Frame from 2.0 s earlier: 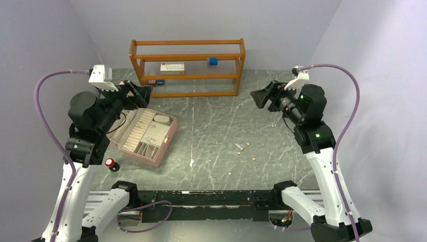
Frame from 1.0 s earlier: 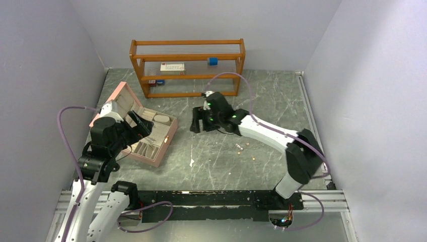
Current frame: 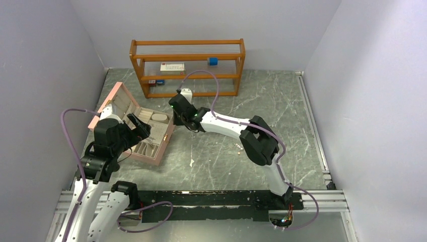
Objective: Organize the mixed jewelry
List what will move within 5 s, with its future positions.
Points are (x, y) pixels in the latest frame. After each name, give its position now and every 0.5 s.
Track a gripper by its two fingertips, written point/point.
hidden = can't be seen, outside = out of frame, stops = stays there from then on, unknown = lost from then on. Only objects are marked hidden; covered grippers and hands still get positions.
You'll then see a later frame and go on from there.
pink jewelry box: (133, 126) (133, 126) (135, 125) (150, 123) (176, 125) stops
robot's left gripper: (133, 135)/(149, 126) (134, 133)/(150, 125) (134, 134)/(150, 125) (134, 140)/(151, 132) (138, 141)/(153, 133) (144, 141)/(158, 133) (152, 135)/(159, 131) (155, 126)/(162, 123) (141, 128)/(155, 122) (141, 120)/(158, 116) (151, 119)/(166, 118)
robot's right gripper: (174, 120)/(177, 119) (169, 118)/(176, 117) (172, 116)/(176, 116) (189, 123)/(192, 123) (213, 138)/(218, 139) (212, 129)/(224, 131) (211, 132)/(218, 132) (215, 131)/(220, 132) (236, 136)/(241, 137) (242, 151)/(247, 152) (240, 152)/(243, 153)

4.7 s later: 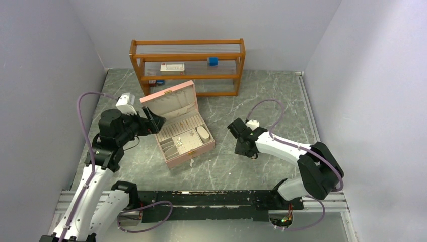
small gold earring: hidden hidden hidden (239, 152) (239, 152) (223, 143) (208, 130) (206, 124) stops
robot's left gripper: (149, 120)/(164, 118) (151, 120)/(166, 119) (152, 121)/(166, 120) (152, 122)/(166, 121) (152, 123)/(167, 122) (164, 125)/(176, 125) (191, 131)/(199, 130) (198, 128)/(200, 123) (203, 131)/(202, 124) stops
robot's right gripper: (240, 152)/(245, 153) (239, 151)/(243, 152) (240, 150)/(243, 151) (240, 148)/(242, 148) (240, 148)/(240, 148) (225, 139)/(225, 139) (209, 129)/(209, 129) (208, 122)/(208, 122) (205, 122)/(205, 122) stops

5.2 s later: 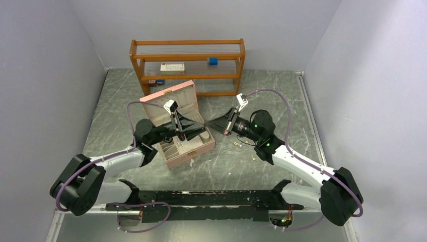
small gold earring: (204, 124) (205, 126) (205, 128) (196, 131) (181, 134) stops
robot's left gripper: (205, 129)/(204, 126) (205, 128)/(204, 127) (204, 131)/(204, 130) (192, 125)/(193, 125) (179, 133)/(180, 133) (181, 135)/(182, 135) stops
robot's right gripper: (205, 123)/(205, 123) (205, 123)/(205, 123) (207, 122)/(210, 123) (217, 137)/(222, 140) (211, 156)/(216, 158) stops

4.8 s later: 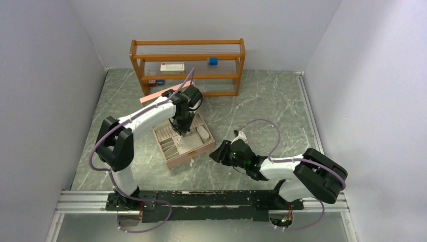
robot's left gripper: (183, 135)/(184, 136) (183, 136)/(184, 136) (183, 135)/(183, 136) (183, 136)/(183, 136) (183, 136)/(184, 136) (182, 136)/(184, 136) (181, 135)/(186, 137) (180, 125)/(192, 128) (178, 121)/(194, 126) (188, 126)/(199, 130) (190, 127)/(201, 131)
robot's right gripper: (210, 155)/(216, 156) (210, 155)/(216, 157) (210, 155)/(216, 157) (210, 156)/(215, 157) (209, 155)/(215, 157) (209, 155)/(215, 157) (209, 155)/(215, 157) (212, 145)/(219, 146) (240, 134)/(249, 139) (249, 141)/(255, 143) (249, 140)/(255, 142)

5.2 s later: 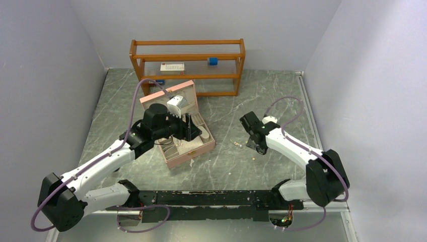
small gold earring: (254, 159) (254, 159) (248, 155) (240, 148) (218, 132) (214, 127) (215, 126) (215, 127) (215, 127) (215, 125) (214, 122)
robot's left gripper: (191, 127)/(201, 132) (192, 128)/(202, 132) (192, 129)/(202, 133) (193, 129)/(202, 132) (199, 120)/(209, 123) (210, 123)/(213, 125) (215, 124)/(215, 127) (216, 126)/(216, 127) (216, 126)/(216, 127) (215, 126)/(215, 126) (208, 120)/(209, 120)
robot's right gripper: (254, 147)/(261, 150) (255, 157)/(259, 159) (255, 159)/(256, 159) (242, 147)/(242, 147) (219, 130)/(219, 130) (216, 126)/(216, 126) (216, 125)/(216, 125) (216, 125)/(216, 125) (216, 126)/(216, 126) (216, 126)/(216, 126) (219, 129)/(221, 133)

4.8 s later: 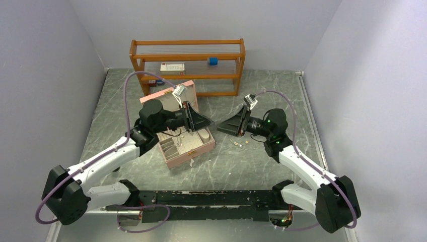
small gold earring: (214, 122) hidden hidden (189, 133) stops
robot's left gripper: (213, 122)/(214, 122) (199, 120)/(200, 120) (190, 128)/(191, 129) (187, 132)/(189, 133) stops
robot's right gripper: (217, 125)/(217, 128) (214, 147)/(219, 151) (207, 158)/(214, 161) stops

